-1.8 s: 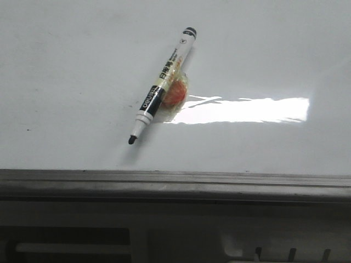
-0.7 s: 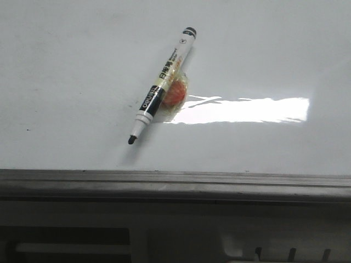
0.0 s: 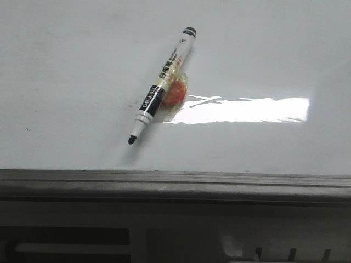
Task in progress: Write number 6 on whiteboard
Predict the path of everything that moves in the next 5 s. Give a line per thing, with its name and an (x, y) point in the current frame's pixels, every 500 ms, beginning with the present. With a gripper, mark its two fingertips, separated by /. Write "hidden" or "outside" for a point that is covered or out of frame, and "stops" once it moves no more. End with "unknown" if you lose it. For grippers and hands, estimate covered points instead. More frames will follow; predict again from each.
whiteboard marker with taped red magnet: (165, 87) (165, 87) (165, 87) (165, 87) (165, 86) (166, 85) (168, 87) (166, 87) (169, 90) (174, 107) (156, 156)
left gripper: outside outside outside outside (153, 104)/(121, 105) (142, 90)/(127, 89) (148, 44)/(118, 42) (169, 84)/(125, 84) (181, 104)/(133, 109) (177, 124)/(150, 119) (127, 184)/(132, 151)

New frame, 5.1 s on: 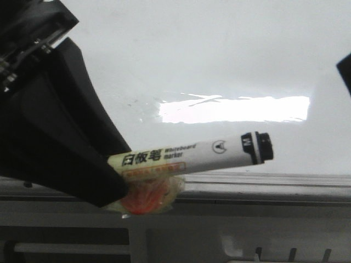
whiteboard marker with taped red magnet: (151, 167) (172, 94) (184, 58) (188, 50) (217, 45) (263, 39) (309, 33) hidden hidden (326, 6) (296, 15)
left gripper: (115, 196)/(126, 158) (148, 126)/(150, 87) (167, 93)/(163, 52) (171, 85)/(167, 42) outside outside outside outside outside outside outside
right gripper: (343, 77)/(350, 79) (281, 75)/(304, 64) (238, 43)/(271, 41) (205, 41)/(240, 43) outside outside outside outside outside outside outside

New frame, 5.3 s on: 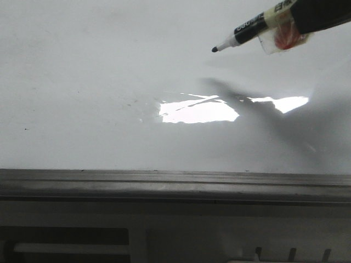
whiteboard marker with taped red magnet: (279, 20) (277, 30) (288, 59) (308, 102) (314, 109) (293, 81) (253, 91) (195, 130) (176, 141) (171, 139) (147, 70)
left gripper: outside outside outside outside outside outside outside (116, 210)/(118, 135) (159, 234)/(145, 153) (168, 224)/(142, 155) (166, 121)/(146, 110)
right gripper: (296, 21)/(302, 14) (290, 33)/(297, 25) (301, 62)/(309, 54) (324, 104)/(331, 94) (330, 111)/(337, 100) (306, 84)/(312, 72) (273, 96)/(278, 78) (223, 149)/(229, 113) (202, 165)/(208, 125) (194, 164)/(202, 123) outside

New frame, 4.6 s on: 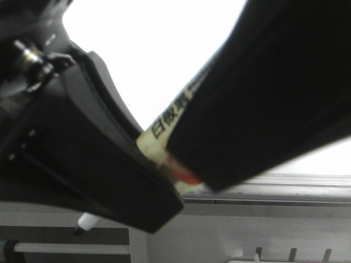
whiteboard marker with taped red magnet: (169, 133) (141, 55) (143, 86) (144, 79) (147, 74) (155, 76) (154, 78) stops
left gripper: (167, 218)/(140, 149) (166, 96)/(147, 100) (163, 117)/(146, 119) (165, 109)/(148, 112) (167, 103)/(150, 107) (177, 102)/(150, 107) (206, 90)/(144, 107) (134, 53)/(92, 61) outside outside outside

